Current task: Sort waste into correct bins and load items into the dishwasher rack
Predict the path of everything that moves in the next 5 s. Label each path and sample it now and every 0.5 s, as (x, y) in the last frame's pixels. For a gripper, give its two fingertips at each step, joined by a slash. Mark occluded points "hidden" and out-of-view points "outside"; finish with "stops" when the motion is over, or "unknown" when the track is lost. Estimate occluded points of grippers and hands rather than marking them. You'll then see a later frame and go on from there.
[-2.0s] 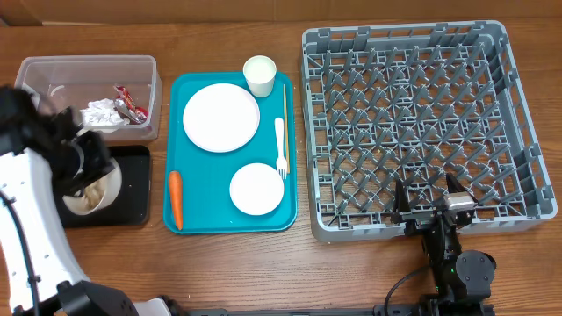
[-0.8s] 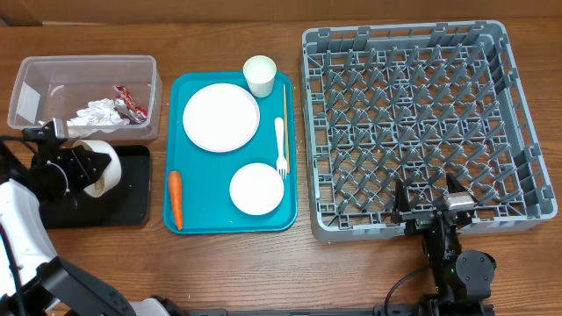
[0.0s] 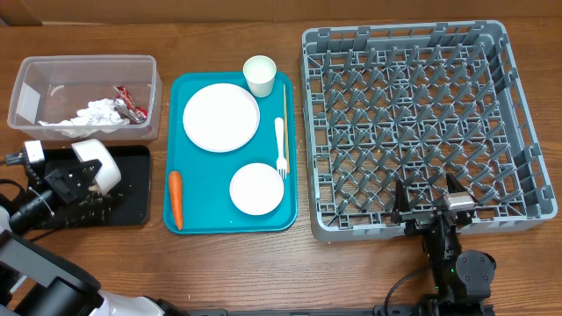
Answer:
white bowl: (97, 165) (90, 164) (76, 168) (68, 161) (83, 153) (91, 155) (92, 159) (96, 163) (114, 156) (143, 146) (166, 159)
rice and peanuts: (94, 177) (90, 184) (89, 198) (88, 198) (88, 198) (88, 197) (88, 197) (87, 197) (84, 196) stops
robot's left gripper: (99, 163)/(99, 163) (94, 166)/(95, 166) (81, 171)/(82, 171) (71, 165)/(71, 165) (89, 153)/(89, 153) (92, 155)/(92, 155) (89, 154)/(89, 154) (95, 160)/(95, 160) (106, 138)/(106, 138) (182, 139)/(182, 139) (217, 151)/(217, 151)

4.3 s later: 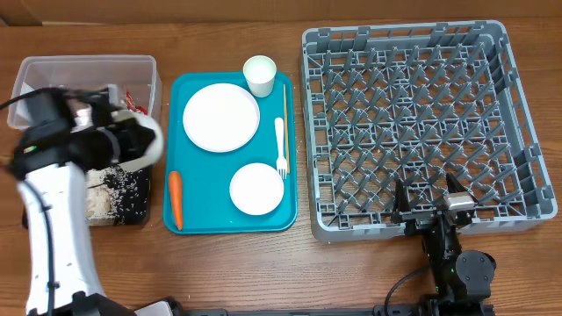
white bowl: (134, 141) (157, 154) (179, 167) (202, 180) (203, 181) (204, 181) (204, 180) (204, 180) (203, 180) (204, 180) (207, 177)
robot's left gripper: (150, 135)/(151, 135) (213, 146)/(213, 146) (217, 172)/(217, 172) (214, 180)/(223, 180) (211, 175)/(226, 176) (211, 169)/(222, 169) (179, 181)/(191, 179) (175, 227)/(185, 223) (160, 223)/(176, 213) (164, 210)/(178, 202) (171, 208)/(185, 201)

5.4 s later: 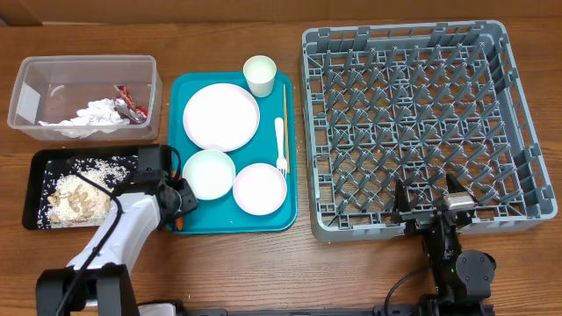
orange carrot: (176, 198) (175, 192) (166, 182) (131, 178) (97, 186) (96, 181) (96, 175) (94, 172) stops
robot's left gripper: (172, 211)/(188, 202) (178, 211)/(186, 208) (168, 195)/(175, 192) (139, 178)/(147, 174) (82, 200)/(88, 192) (84, 185)/(88, 178) (112, 137)/(113, 135) (195, 135)/(224, 128) (191, 119)/(220, 111) (191, 129)/(218, 119) (207, 86)/(229, 77)

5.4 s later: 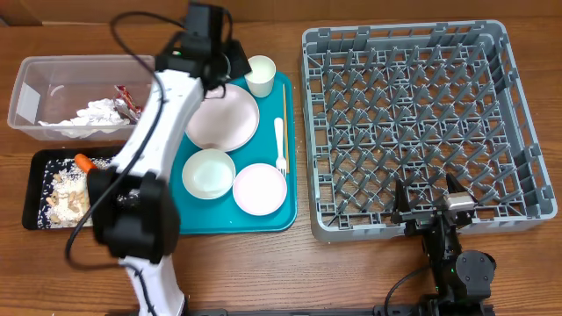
white cup: (260, 75) (260, 77) (261, 78) (258, 76) (254, 71) (258, 79) (258, 82) (268, 89) (285, 99) (295, 105) (305, 112)
robot's left gripper: (226, 72)/(245, 62) (237, 80)/(255, 70) (242, 84)/(251, 78) (247, 81)/(247, 81) (239, 74)/(239, 74) (249, 83)/(249, 83) (249, 83)/(249, 83) (252, 88)/(252, 88) (277, 99)/(277, 99) (294, 107)/(294, 107) (297, 110)/(297, 110)
robot's right gripper: (398, 181)/(447, 174) (398, 181)/(447, 174) (399, 181)/(447, 174) (398, 181)/(447, 174) (398, 181)/(447, 174) (398, 181)/(447, 174) (373, 199)/(410, 175) (352, 183)/(358, 147) (347, 161)/(341, 141) (344, 143)/(346, 125) (339, 133)/(347, 118)

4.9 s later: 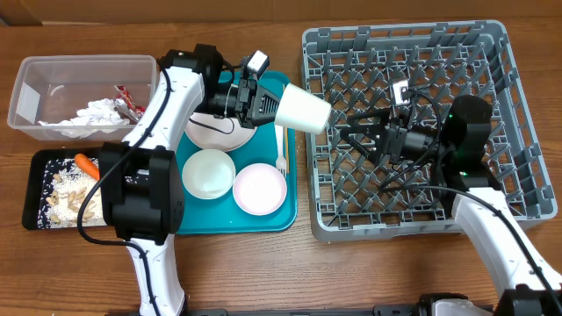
white cup: (302, 110) (315, 119) (321, 123) (321, 122) (321, 122) (321, 117) (321, 113) (325, 113) (360, 96) (395, 78) (417, 87)
robot's left gripper: (295, 108)/(295, 108) (311, 118)/(311, 118) (312, 121)/(312, 121) (312, 118)/(312, 118) (312, 117)/(312, 117) (312, 116)/(312, 116) (312, 115)/(312, 115) (309, 113)/(309, 113) (281, 116)/(281, 116) (268, 117)/(270, 116) (248, 74)/(272, 64)
robot's right gripper: (341, 133)/(348, 118) (330, 137)/(337, 116) (331, 135)/(337, 116) (330, 136)/(337, 117) (328, 133)/(333, 117) (327, 128)/(332, 115) (329, 122)/(332, 110) (336, 119)/(339, 108) (359, 98)/(362, 91) (392, 77)/(410, 82) (421, 89)/(447, 96)

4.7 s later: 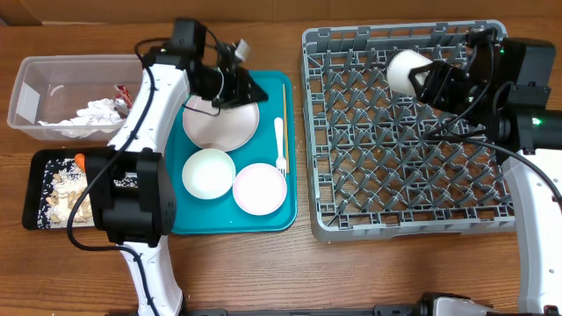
white cup: (409, 73) (422, 96) (435, 120) (421, 97) (390, 61) (389, 44) (386, 55) (383, 61) (379, 67) (376, 72) (370, 74)
robot's left gripper: (262, 94)/(267, 92) (249, 73)/(273, 62) (216, 72)/(249, 62) (205, 72)/(241, 61) stops
robot's right gripper: (413, 77)/(436, 83) (424, 102)/(450, 110) (437, 116)/(465, 125) (419, 93)/(446, 101) (384, 50)/(411, 53) (383, 42)/(410, 44) (379, 47)/(405, 50) (377, 58)/(402, 60) (374, 64)/(398, 66) (371, 68)/(395, 70) (363, 71)/(402, 74)

